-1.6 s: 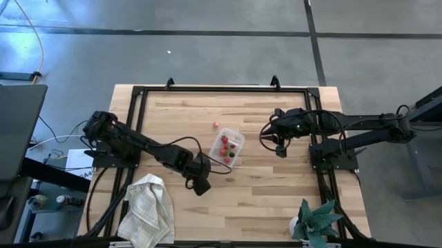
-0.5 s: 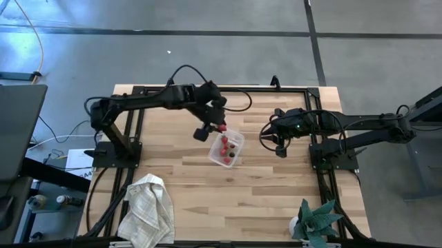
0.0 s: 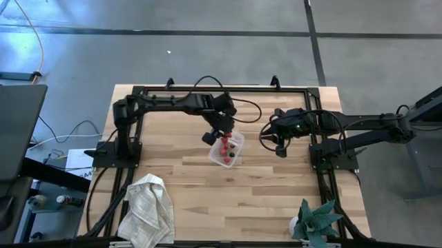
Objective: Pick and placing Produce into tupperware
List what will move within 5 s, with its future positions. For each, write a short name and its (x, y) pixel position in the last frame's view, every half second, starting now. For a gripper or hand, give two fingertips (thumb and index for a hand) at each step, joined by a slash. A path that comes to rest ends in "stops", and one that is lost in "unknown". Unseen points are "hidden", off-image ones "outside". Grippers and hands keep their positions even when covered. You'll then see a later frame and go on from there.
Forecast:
red strawberry: (228, 134) (228, 140) (229, 146) (229, 149) hidden hidden hidden hidden hidden hidden hidden
robot's left gripper: (231, 133)/(227, 139) (234, 136)/(230, 141) (231, 139)/(227, 144) (221, 144)/(216, 148) (221, 150)/(216, 153) (226, 143)/(221, 147) (224, 144)/(219, 148) (222, 147)/(218, 151) (223, 148)/(217, 152) (223, 150)/(218, 153) (225, 152)/(219, 153)

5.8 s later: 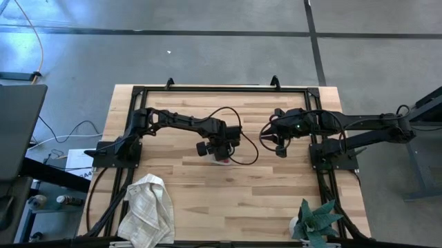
clear plastic container: (222, 146) (222, 146) (222, 146) (220, 145) (218, 145) (218, 145) (218, 145) (218, 145) (219, 151) (220, 155) (220, 155)
red strawberry: hidden hidden hidden hidden (222, 154) (222, 154) (222, 154) (222, 154) (223, 159) (224, 163) (224, 163)
robot's left gripper: (223, 150)/(217, 152) (223, 150)/(217, 152) (223, 150)/(217, 152) (223, 148)/(215, 151) (226, 145)/(218, 147) (215, 126)/(210, 130) (211, 109)/(209, 114) (212, 118)/(211, 122) (215, 127)/(213, 131) (215, 127)/(212, 131) (219, 120)/(214, 123)

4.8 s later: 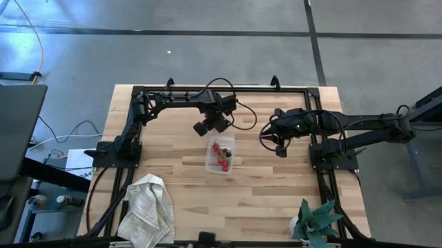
human hand: outside (195, 240)/(185, 242) (197, 239)/(188, 240) (198, 238)/(190, 240) (200, 238)/(192, 239) (201, 238)/(193, 237) (196, 240)/(187, 240) outside outside outside outside
robot's left gripper: (216, 124)/(212, 127) (219, 121)/(215, 123) (219, 121)/(214, 124) (219, 123)/(215, 125) (221, 123)/(216, 125) (222, 122)/(217, 124) (221, 121)/(217, 123) (217, 118)/(213, 122) (216, 115)/(213, 119) (220, 142)/(216, 146) (222, 160)/(217, 163)

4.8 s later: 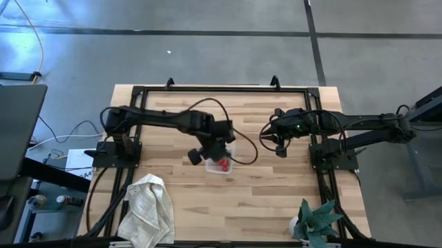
robot's left gripper: (221, 155)/(216, 158) (222, 162)/(217, 164) (218, 162)/(213, 165) (219, 163)/(214, 166) (219, 164)/(214, 167) (219, 165)/(214, 167) (218, 165)/(213, 167) (217, 165)/(212, 167) (218, 162)/(209, 165) (216, 158)/(211, 160) (219, 148)/(217, 150)

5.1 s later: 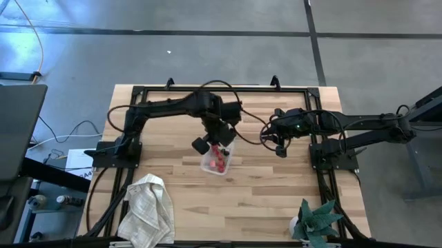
robot's left gripper: (221, 146)/(219, 147) (221, 134)/(220, 135) (208, 118)/(207, 120) (198, 103)/(197, 105) (192, 105)/(191, 107) (192, 103)/(192, 105) (193, 99)/(192, 100) (185, 101)/(185, 104) (157, 101)/(157, 103) (143, 104)/(143, 106) (123, 106)/(124, 108)
robot's right gripper: (260, 138)/(260, 135) (260, 138)/(260, 135) (260, 138)/(260, 135) (260, 138)/(260, 136) (260, 138)/(260, 135) (260, 138)/(260, 135) (259, 137)/(259, 135) (261, 141)/(261, 140) (290, 129)/(290, 129) (308, 126)/(308, 126) (316, 123)/(316, 123)

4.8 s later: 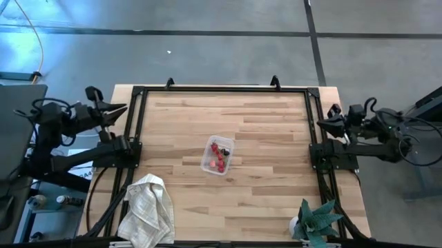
robot's left gripper: (129, 105)/(129, 107) (127, 109)/(127, 111) (152, 111)/(153, 113) (161, 113)/(162, 115) (164, 115)/(165, 116) (171, 120)/(171, 122) stops
robot's right gripper: (316, 123)/(316, 123) (316, 121)/(316, 121) (300, 127)/(300, 127) (292, 131)/(292, 131) (290, 132)/(290, 132) (281, 138)/(281, 138) (277, 143)/(277, 143) stops

